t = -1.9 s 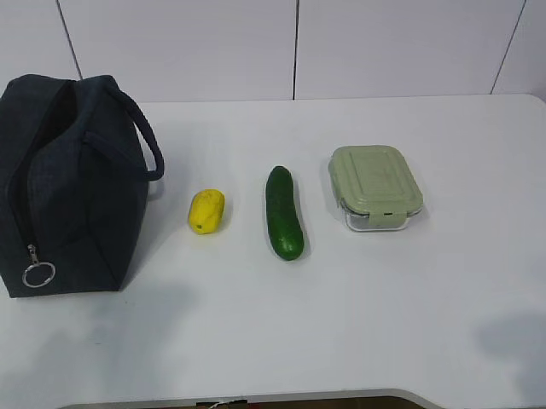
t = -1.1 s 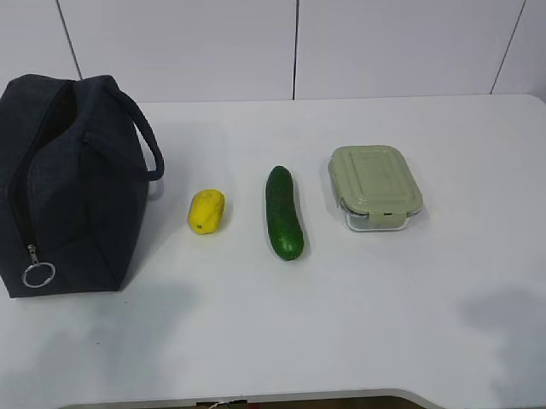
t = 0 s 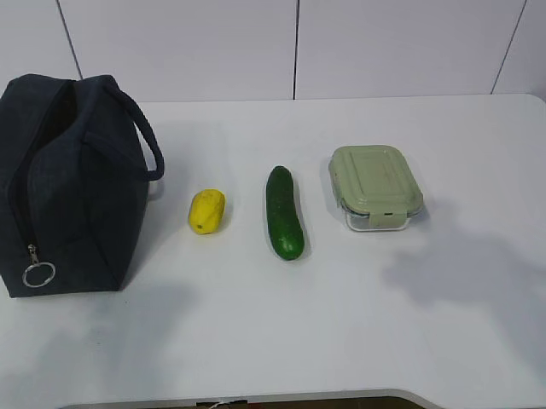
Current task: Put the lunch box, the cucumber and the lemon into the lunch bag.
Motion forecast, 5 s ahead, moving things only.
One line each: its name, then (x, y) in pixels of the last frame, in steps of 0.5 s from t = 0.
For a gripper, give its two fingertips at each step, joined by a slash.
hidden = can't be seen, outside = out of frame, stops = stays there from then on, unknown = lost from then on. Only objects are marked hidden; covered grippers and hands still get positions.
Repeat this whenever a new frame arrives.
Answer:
robot's right gripper: outside (496, 217)/(541, 219) (409, 185)/(443, 195) (445, 132)/(468, 155) (447, 143)/(469, 166) (435, 137)/(458, 158) (426, 153)/(451, 175) (415, 163)/(437, 185) (394, 163)/(415, 183) (393, 166)/(413, 186) (377, 169)/(398, 188)

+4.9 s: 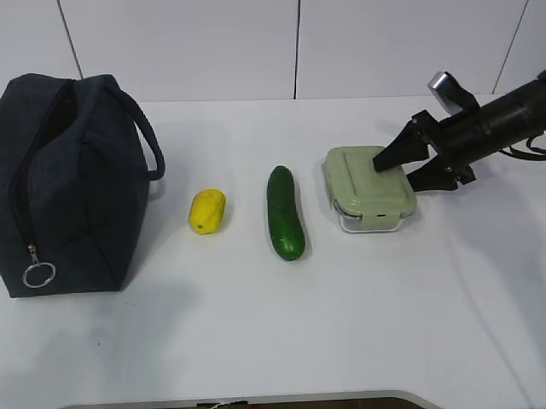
glass lunch box with green lid: (370, 188) (369, 188) (369, 188) (366, 188) (364, 188) (363, 188) (363, 188) (362, 187) (360, 185) (360, 184) (358, 179)
robot's right gripper: (377, 168)/(398, 187) (375, 172)/(396, 190) (373, 173)/(393, 190) (375, 175)/(392, 189) (376, 175)/(391, 187) (375, 174)/(389, 185) stops

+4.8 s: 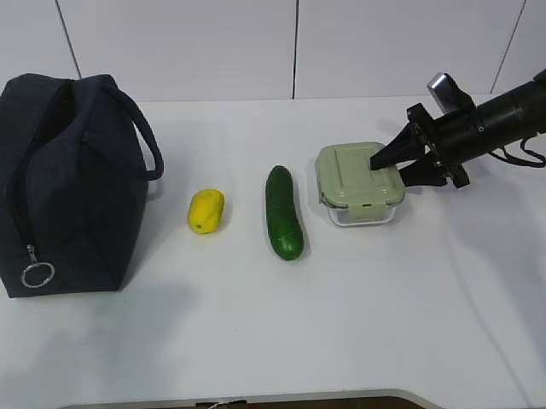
dark blue lunch bag: (75, 186) (75, 186) (75, 186) (75, 186) (75, 186) (75, 186) (75, 186) (75, 186) (75, 186) (77, 179) (84, 162)
glass lunch box with green lid: (360, 183) (357, 174) (349, 164) (319, 149) (280, 135) (251, 128) (223, 122) (195, 116) (161, 99) (137, 81) (132, 66)
robot's left gripper: outside outside outside outside outside outside outside outside outside outside (29, 87)/(30, 87)
robot's right gripper: (373, 167)/(386, 183) (376, 157)/(390, 173) (360, 147)/(374, 163) (341, 120)/(356, 137) (298, 109)/(314, 127) (267, 101)/(282, 122) (247, 85)/(262, 110) (221, 89)/(237, 115) (191, 78)/(207, 107) (175, 61)/(190, 93) (170, 37)/(184, 72)

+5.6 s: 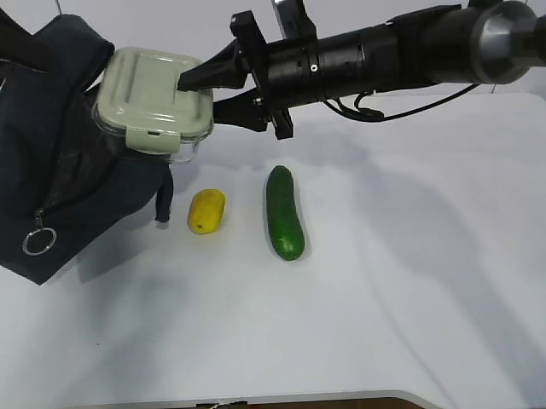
dark blue lunch bag: (73, 152) (81, 159) (93, 170) (89, 177) (89, 180) stops
glass lunch box with green lid: (154, 104) (143, 128) (123, 142) (115, 161) (111, 176) (108, 182) (104, 188) stops
robot's left gripper: (41, 62)/(41, 62) (51, 66)/(52, 66) (71, 83)/(71, 82) (78, 97)/(78, 97) (88, 111)/(88, 111) stops
robot's right gripper: (186, 83)/(201, 110) (163, 117)/(180, 140) (142, 114)/(162, 135) (134, 140)/(152, 159) (128, 162)/(147, 180) (127, 161)/(148, 181) (113, 156)/(134, 179) (126, 154)/(145, 178) (140, 167)/(166, 181) (220, 168)/(251, 168) (260, 162)/(292, 160)

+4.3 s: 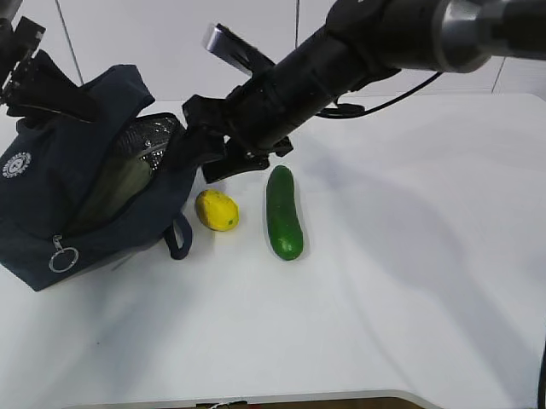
green cucumber: (284, 213) (284, 213) (284, 213) (284, 213) (284, 213) (284, 213) (284, 212) (282, 206) (259, 175) (186, 164) (152, 158)
robot's left gripper: (89, 115)/(89, 115) (89, 115)/(89, 115) (89, 115)/(89, 115) (89, 115)/(89, 115) (89, 115)/(89, 115) (89, 115)/(89, 115) (89, 115)/(89, 115) (89, 115)/(89, 115) (84, 122)/(84, 122) (93, 108)/(93, 107) (95, 104)/(95, 104)
robot's right gripper: (176, 169)/(205, 175) (255, 169)/(287, 168) (264, 156)/(297, 152) (254, 175)/(291, 171) (263, 189)/(299, 182) (262, 199)/(298, 194) (262, 204)/(295, 200) (268, 209)/(291, 206) (241, 165)/(265, 166) (167, 143)/(192, 155) (133, 132)/(154, 148)

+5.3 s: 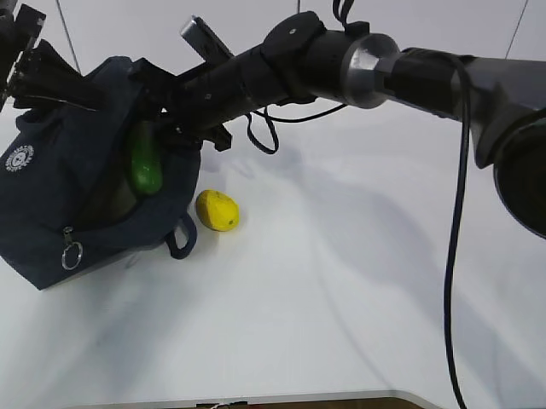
dark blue lunch bag: (94, 177) (91, 177) (89, 177) (86, 176) (81, 175) stops
glass lunch box with green lid: (106, 189) (103, 190) (101, 190) (97, 190) (92, 187) (87, 185) stops
green cucumber: (145, 155) (146, 159) (146, 163) (147, 166) hidden hidden hidden hidden hidden hidden hidden
robot's left gripper: (96, 103)/(96, 103) (94, 102)/(94, 102) (76, 99)/(76, 99) (52, 101)/(52, 101) (16, 117)/(16, 117) outside stops
robot's right gripper: (124, 120)/(151, 138) (117, 122)/(151, 145) (91, 129)/(125, 157) (77, 133)/(110, 159) (78, 89)/(107, 107) (175, 133)/(203, 133) (189, 152)/(222, 145) (205, 179)/(236, 169) (207, 212)/(236, 197) (210, 220)/(238, 204) (206, 218)/(233, 202)

